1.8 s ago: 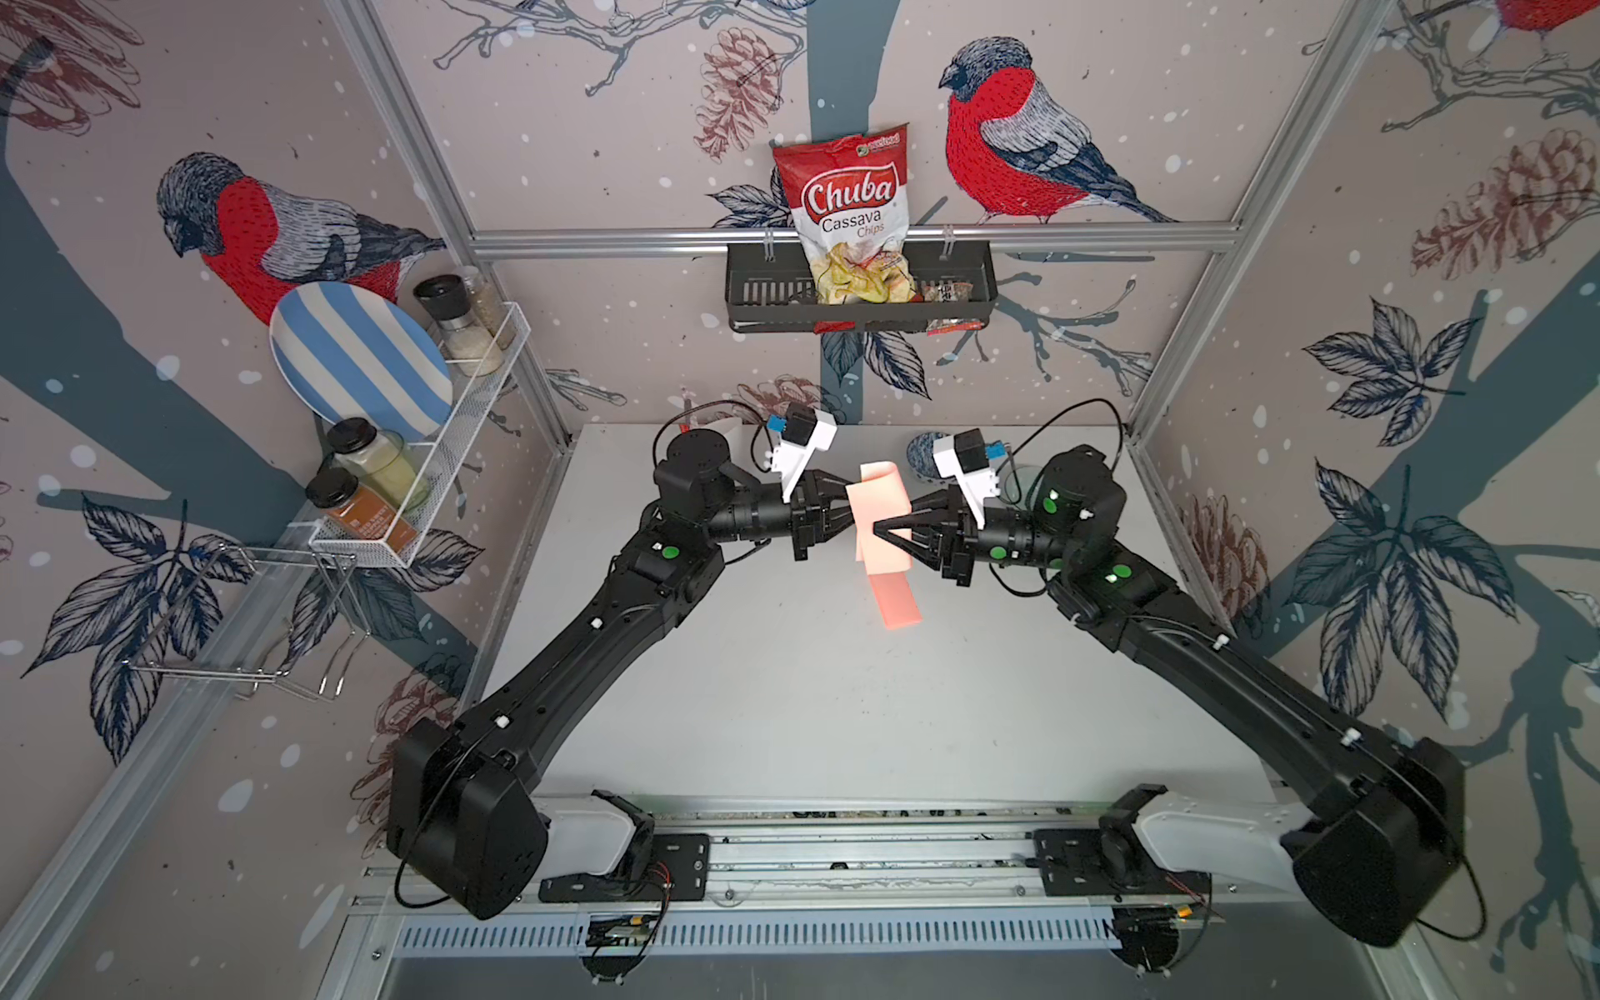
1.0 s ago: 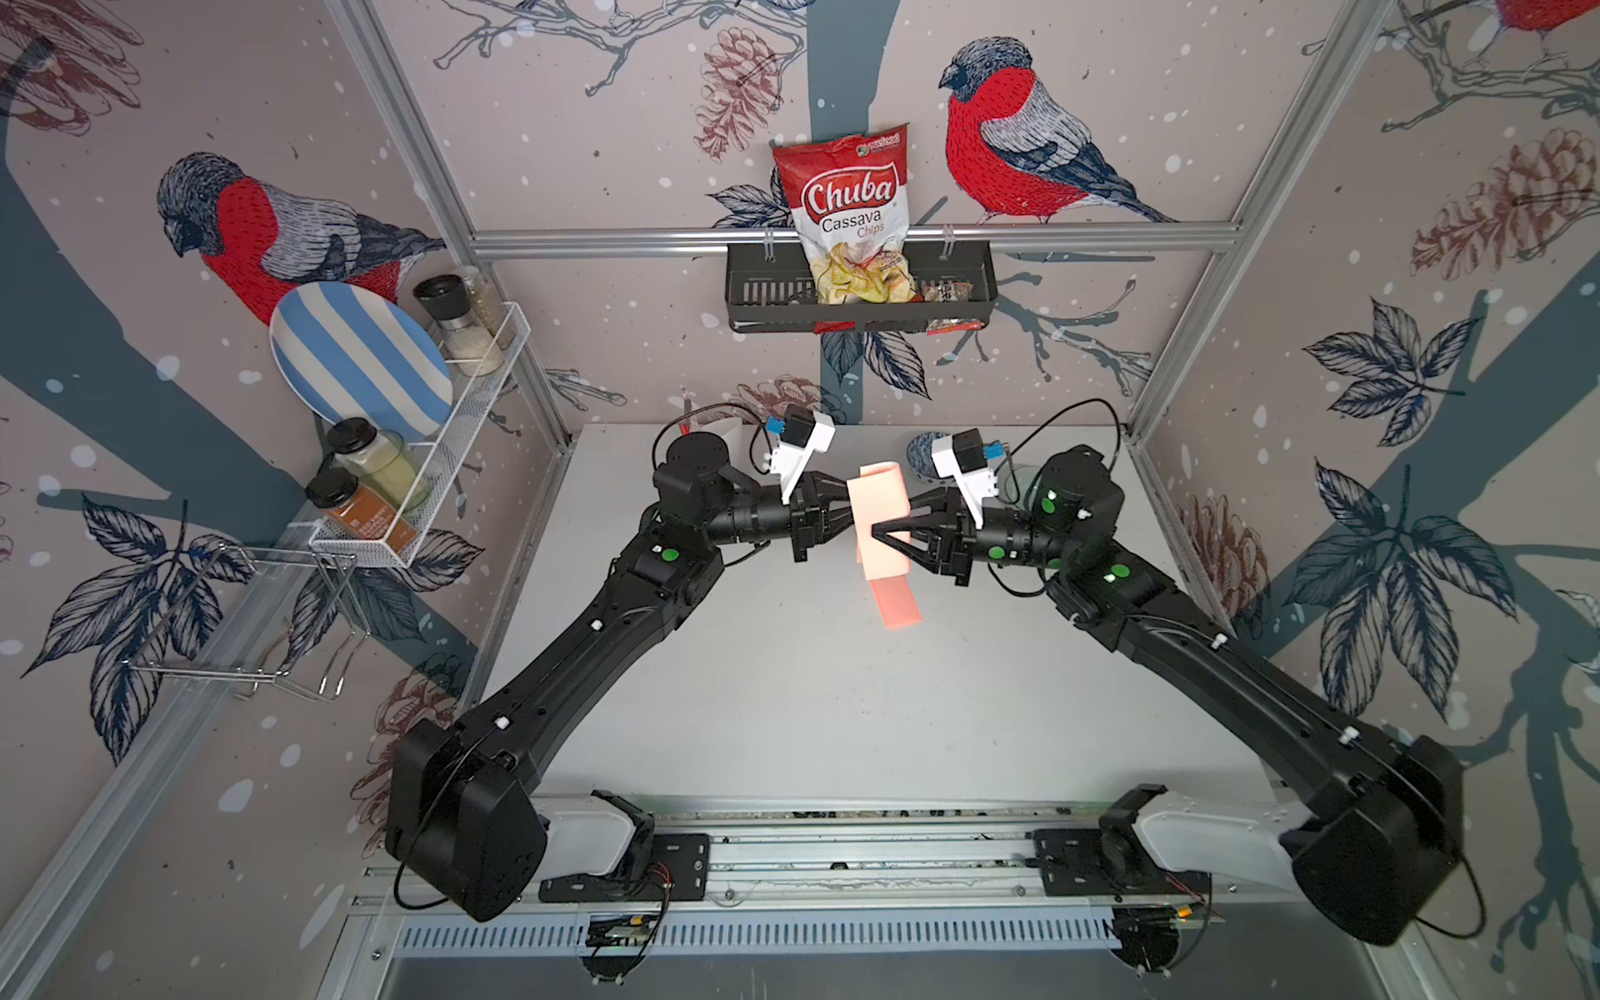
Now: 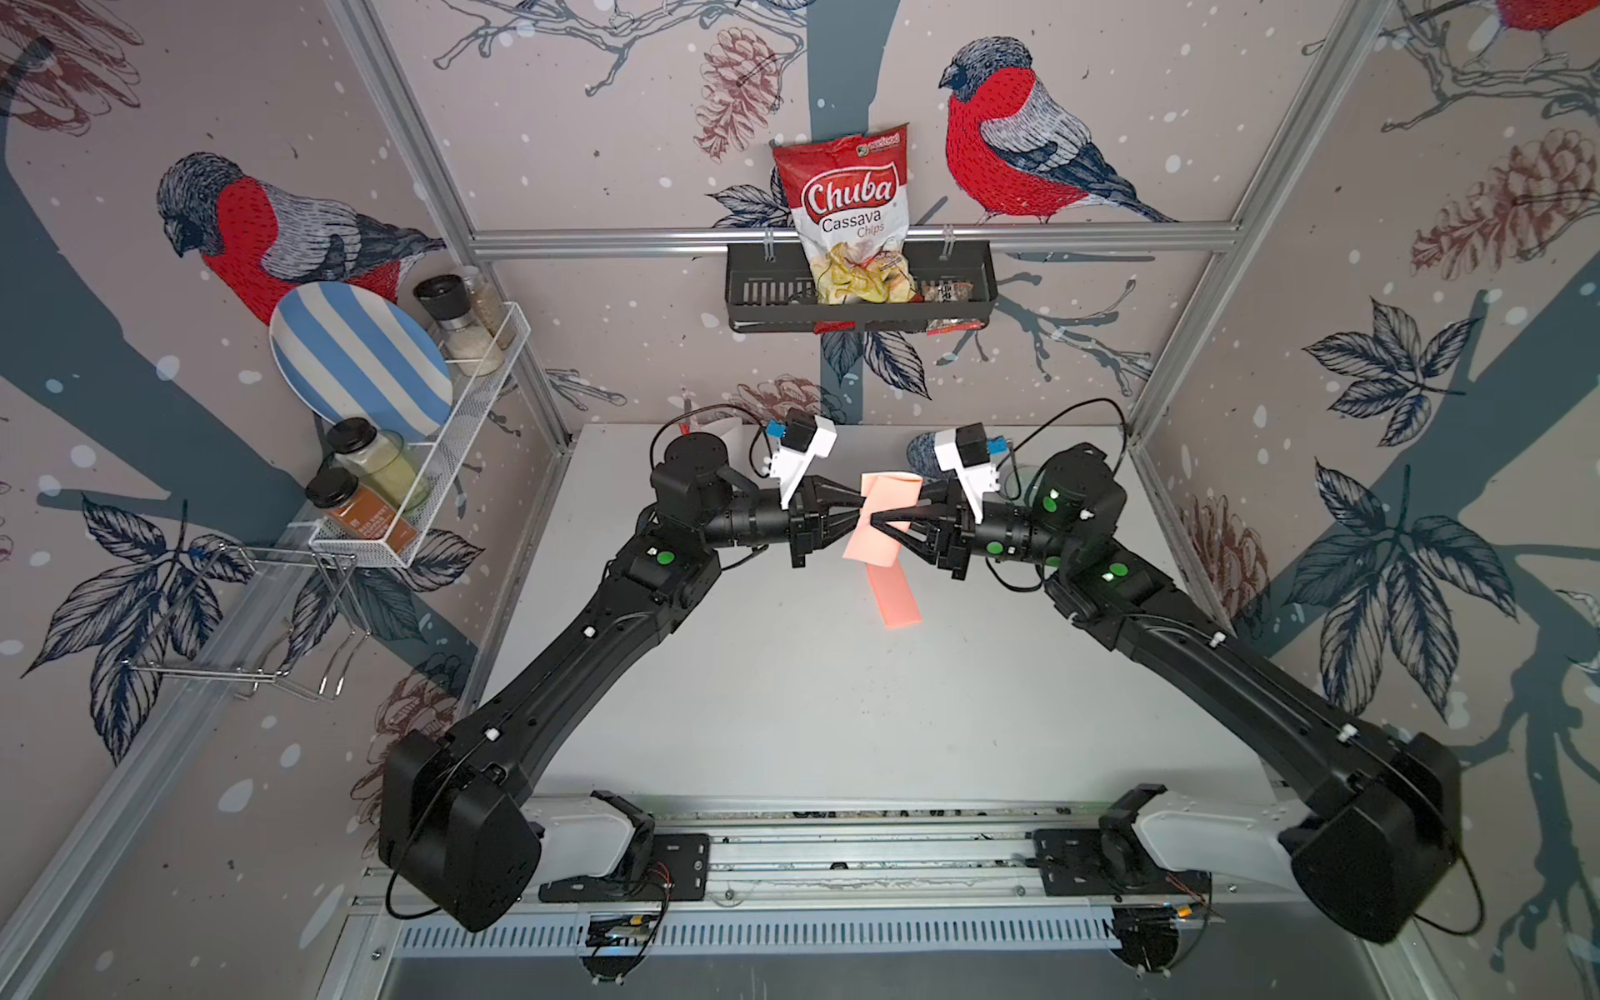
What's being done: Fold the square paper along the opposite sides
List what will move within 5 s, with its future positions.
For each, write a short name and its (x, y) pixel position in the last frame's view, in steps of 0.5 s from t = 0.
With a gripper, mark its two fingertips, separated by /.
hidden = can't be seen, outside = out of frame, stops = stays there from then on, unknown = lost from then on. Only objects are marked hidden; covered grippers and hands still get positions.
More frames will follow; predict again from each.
robot's left gripper: (883, 506)/(883, 507) (883, 506)/(883, 507) (886, 497)/(886, 498) (885, 499)/(886, 500) (885, 501)/(886, 502) (880, 493)/(884, 504) (858, 461)/(875, 493) (813, 479)/(838, 528) (832, 496)/(847, 547) (839, 492)/(852, 538) (847, 501)/(855, 541)

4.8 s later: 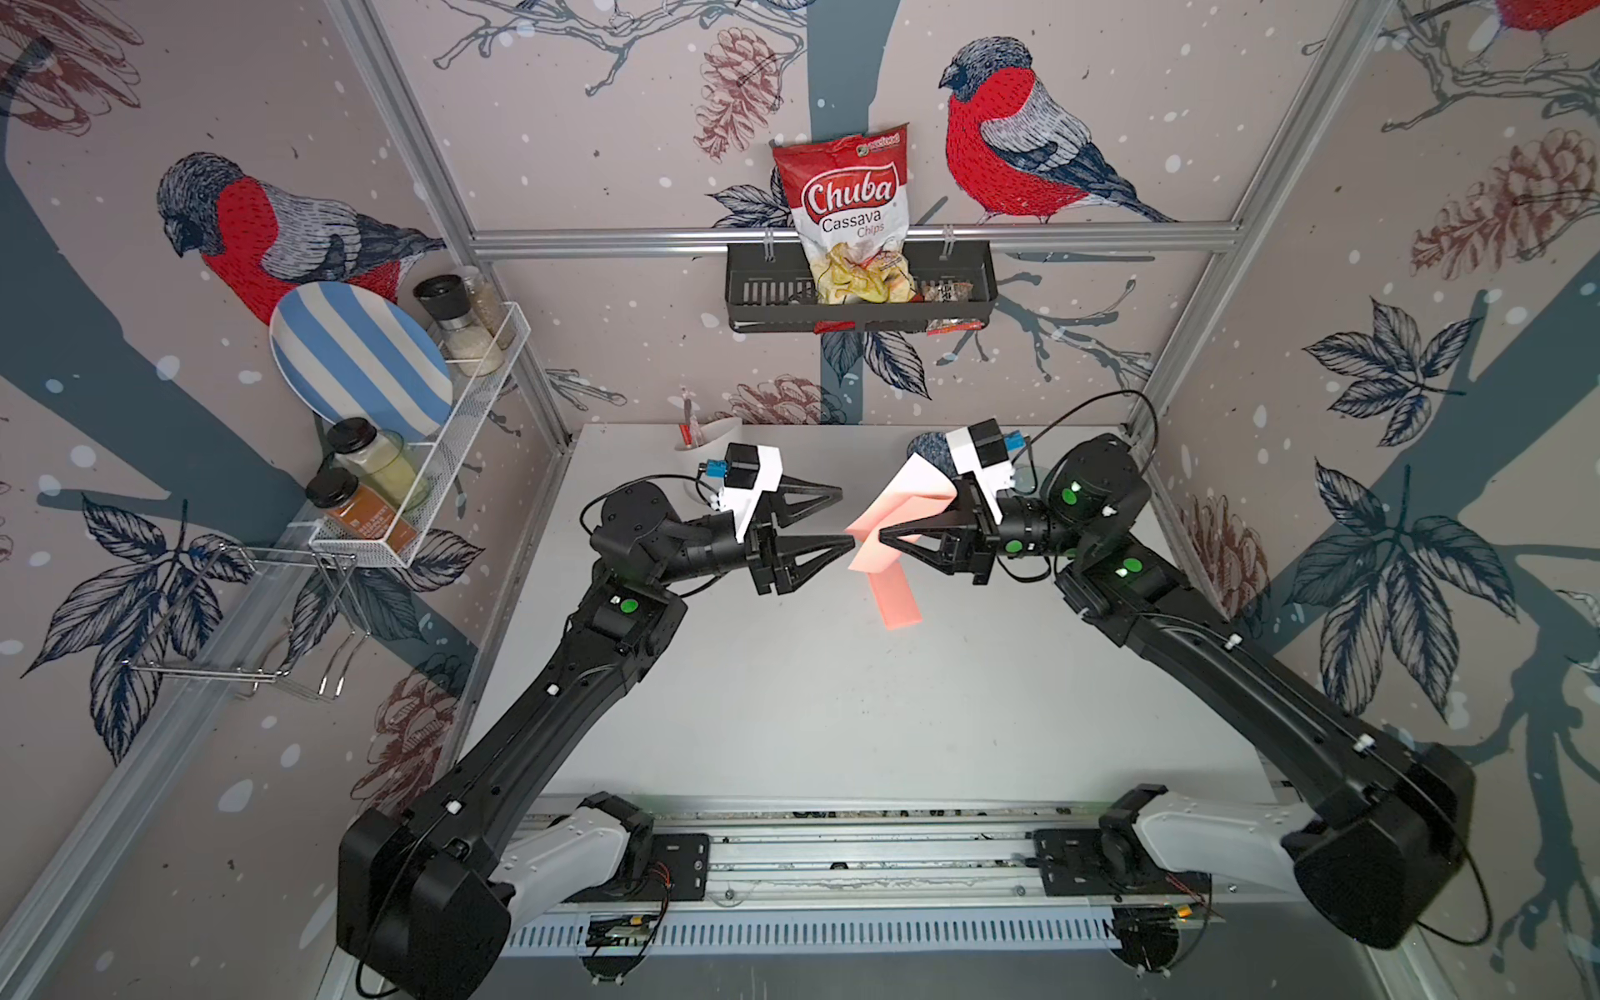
robot's left gripper: (841, 494)/(852, 539) (851, 517)/(856, 549) (854, 535)/(854, 537) stops

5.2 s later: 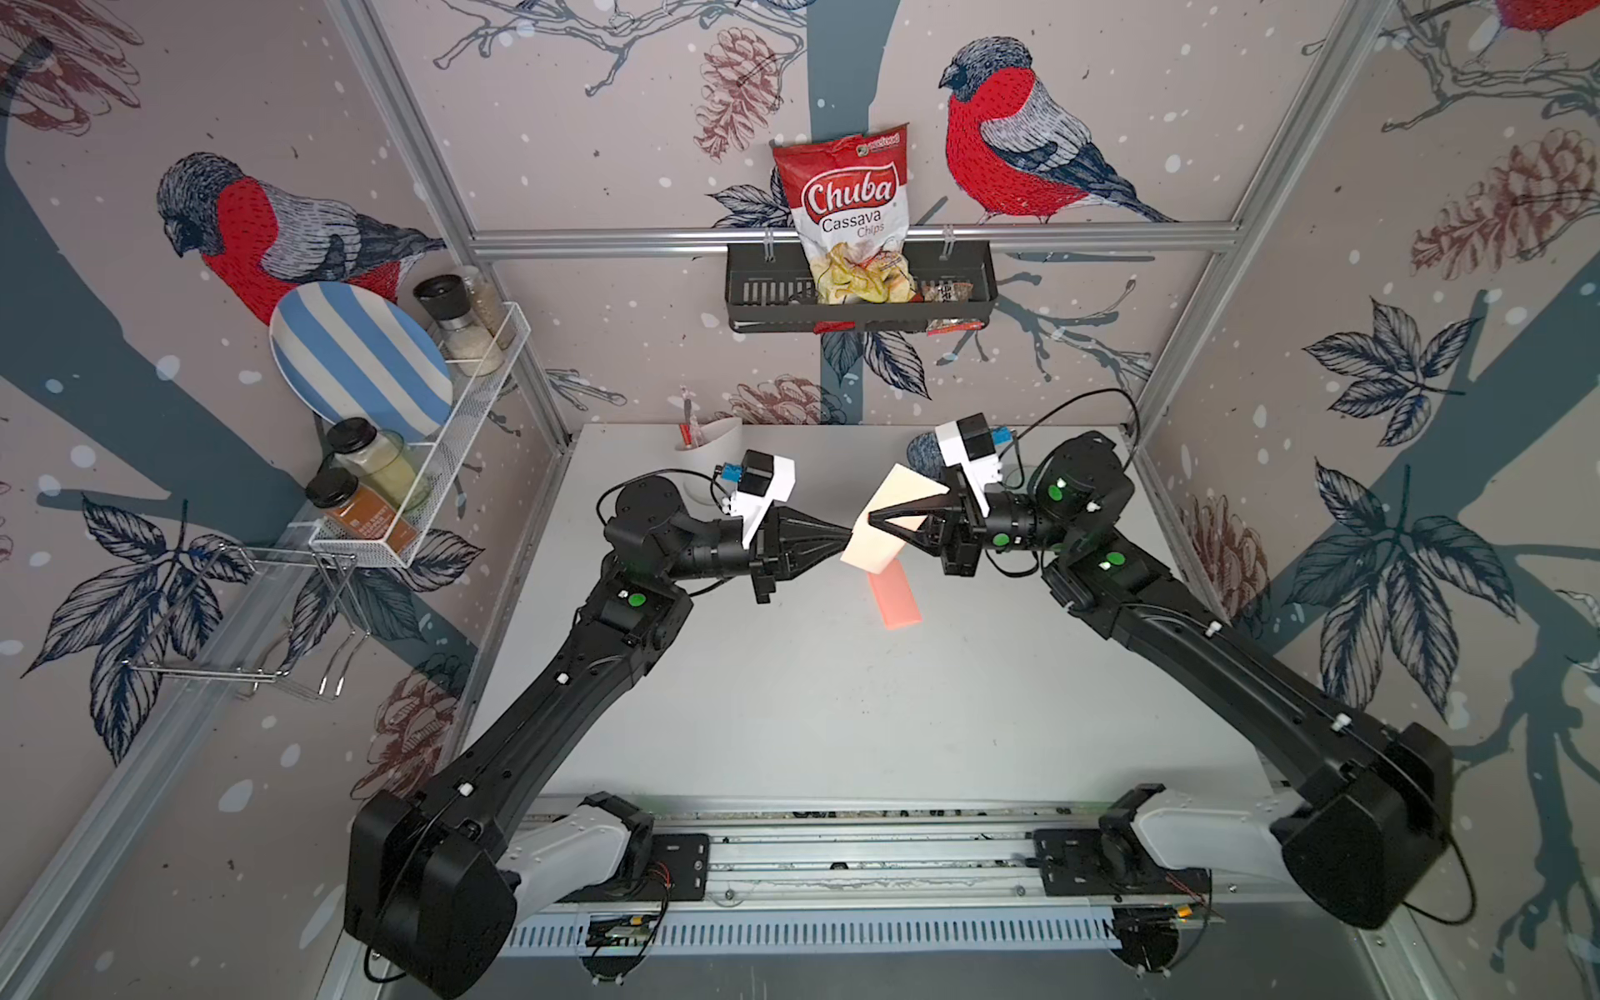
pink square paper: (892, 517) (890, 530) (869, 558) (857, 572) stops
robot's left gripper: (853, 537)/(853, 538) (847, 526)/(852, 566) (855, 501)/(862, 537) (854, 512)/(858, 549) (859, 530)/(860, 543) stops
robot's right gripper: (870, 516)/(870, 515) (877, 511)/(877, 511) (837, 568)/(837, 567) (836, 573)/(836, 573) (834, 573)/(834, 573) (834, 571)/(834, 570) (866, 561)/(865, 542) (878, 572)/(875, 548) (868, 566)/(866, 547) stops

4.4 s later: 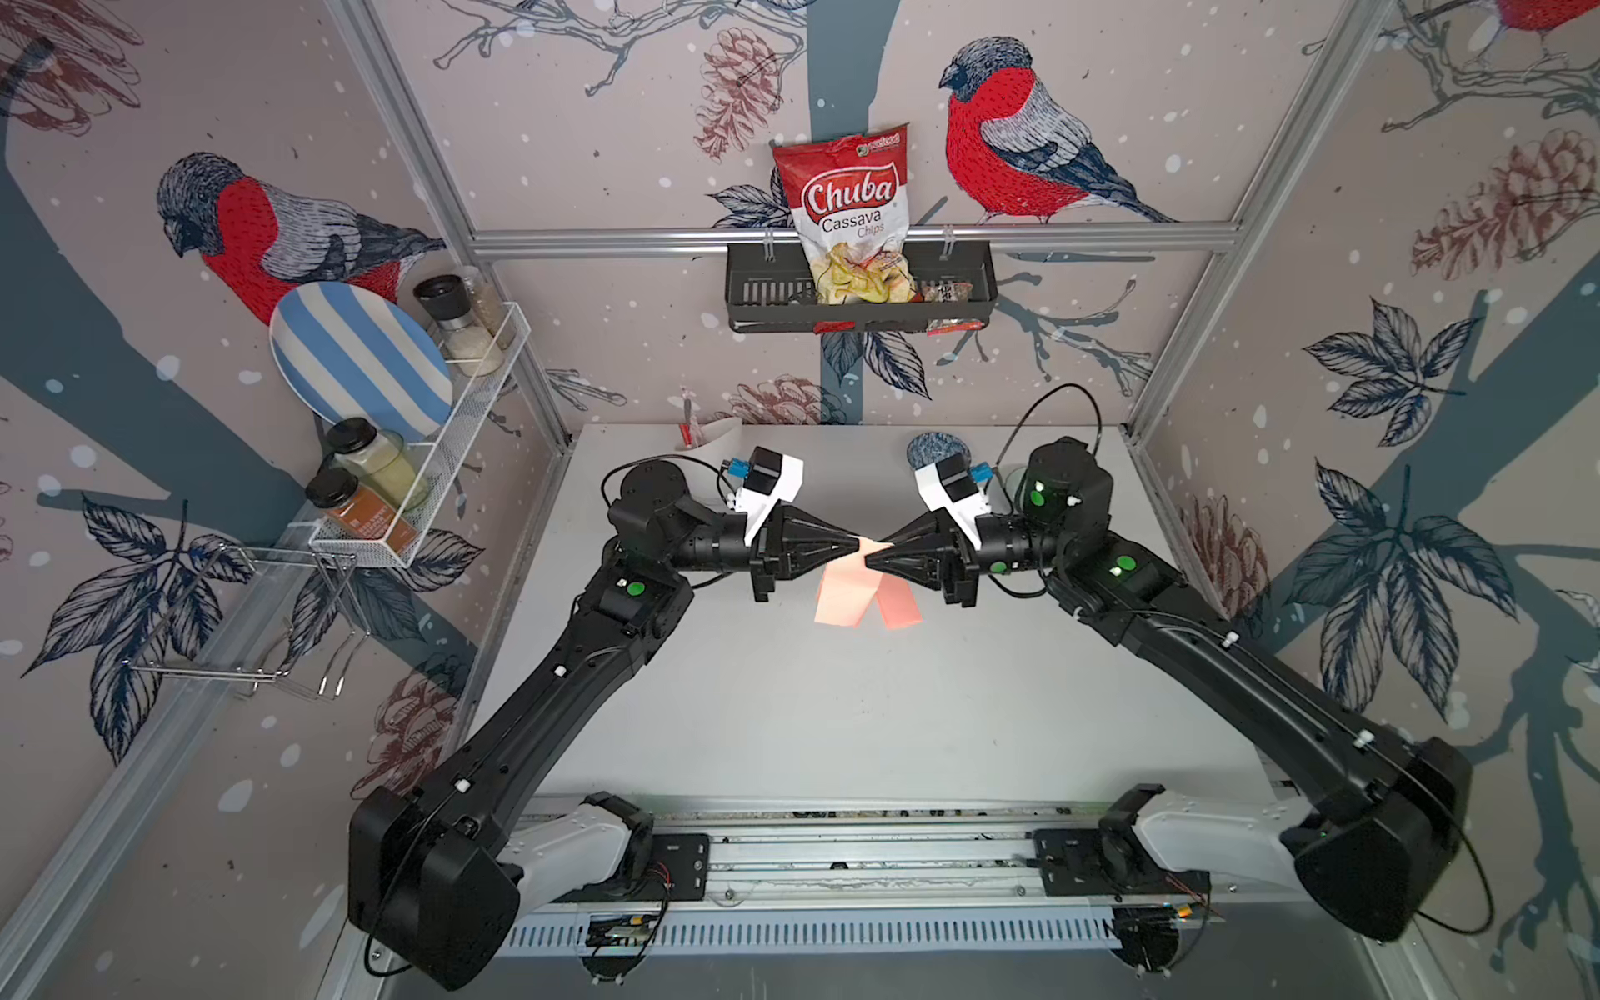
robot's right gripper: (866, 561)/(866, 555) (866, 568)/(864, 548) (854, 558)/(854, 556) (860, 560)/(860, 559) (860, 562)/(859, 560) (863, 567)/(863, 566) (858, 572)/(858, 571) (860, 576)/(859, 573) (860, 580)/(859, 574) (859, 586)/(858, 580) (861, 594)/(861, 592)

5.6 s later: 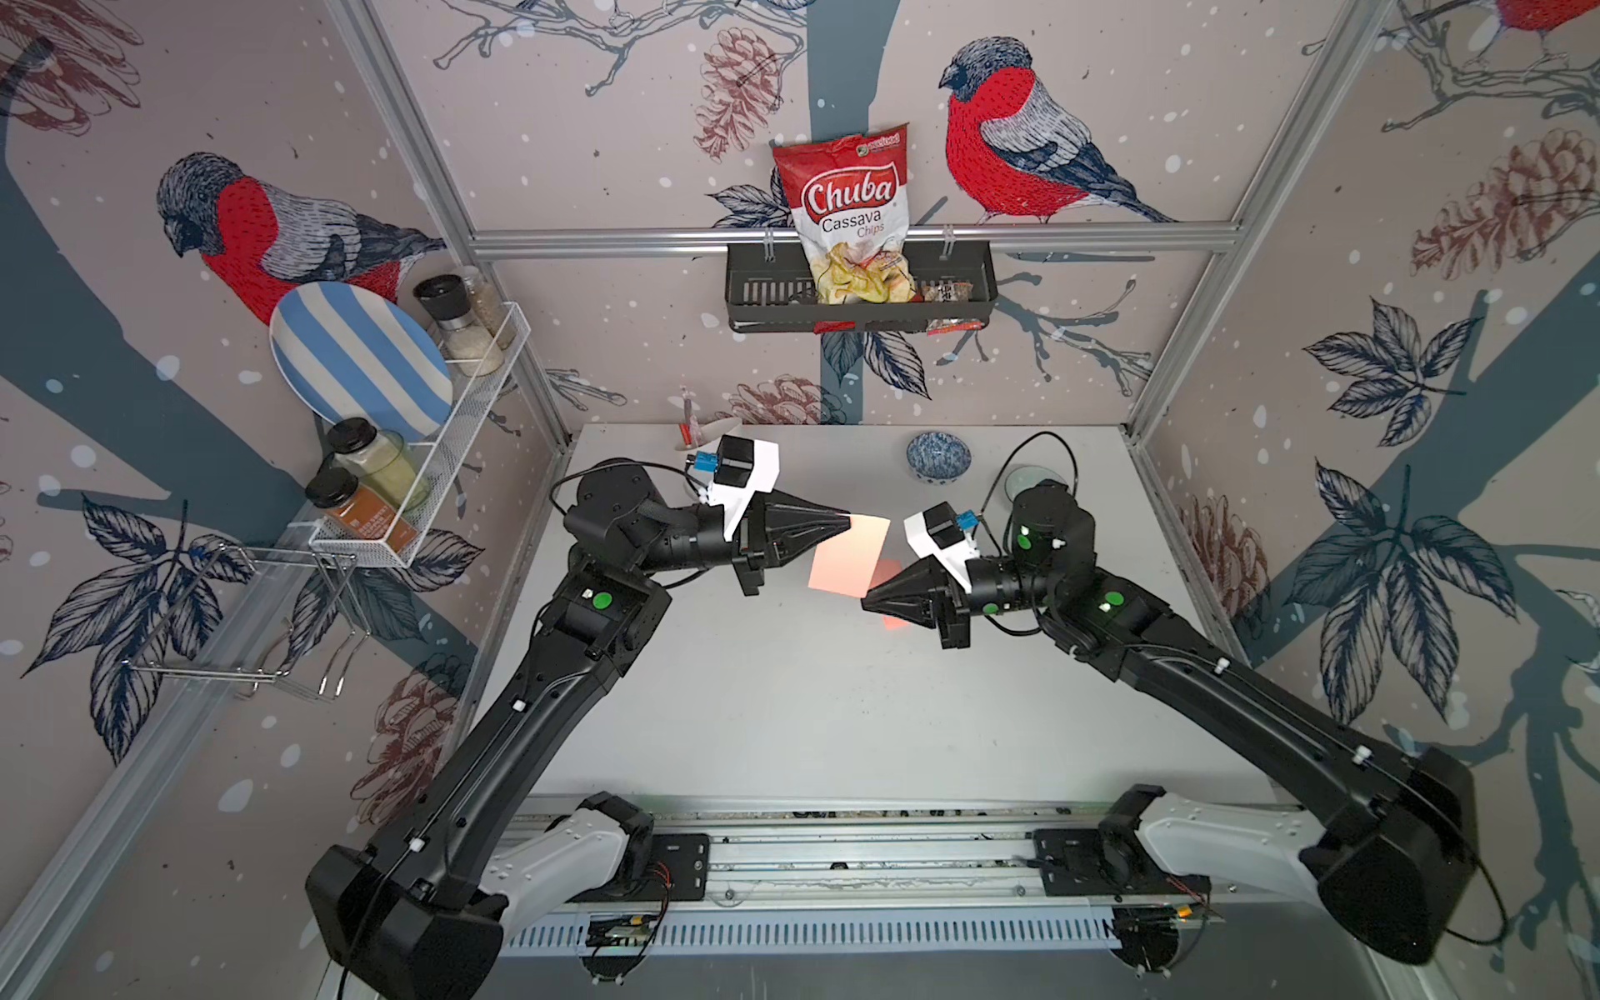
pink square paper: (848, 555) (848, 550) (825, 530) (837, 587) (835, 593) (833, 599) (825, 600) stops
robot's left gripper: (848, 519)/(848, 520) (847, 519)/(847, 521) (817, 498)/(818, 498) (831, 553)/(832, 553) (830, 591)/(830, 591) (823, 569)/(824, 569) (794, 569)/(834, 563) (753, 550)/(803, 542) (642, 558)/(702, 549) (597, 567)/(662, 551) (602, 590)/(660, 577)
robot's right gripper: (863, 602)/(863, 602) (868, 623)/(867, 590) (931, 566)/(973, 512) (980, 503)/(1035, 489) (980, 502)/(1034, 492) (978, 507)/(1033, 497) (980, 507)/(1035, 497) (982, 507)/(1037, 497) (1054, 544)/(1116, 562) (1066, 538)/(1130, 553) (1073, 563)/(1133, 578)

